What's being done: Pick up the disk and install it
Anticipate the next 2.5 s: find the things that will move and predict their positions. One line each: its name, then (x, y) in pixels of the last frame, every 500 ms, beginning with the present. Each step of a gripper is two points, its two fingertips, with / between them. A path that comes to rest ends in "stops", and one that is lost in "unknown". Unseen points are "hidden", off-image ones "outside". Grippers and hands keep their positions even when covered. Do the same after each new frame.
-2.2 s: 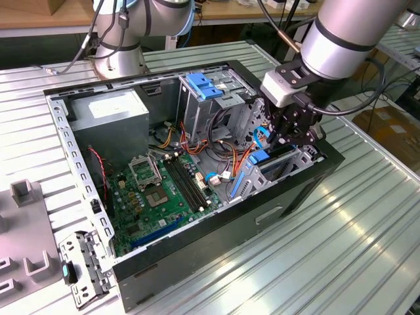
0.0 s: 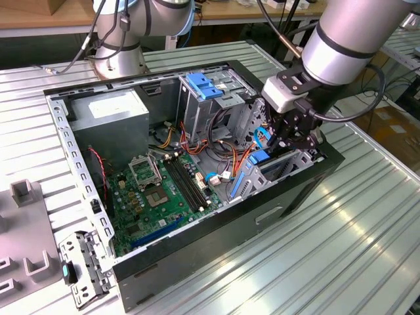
gripper: (274, 143)/(276, 146) (274, 144)/(276, 146) (274, 144)/(276, 146) (275, 138)/(280, 143) (278, 134)/(282, 138) (280, 137)/(280, 137)

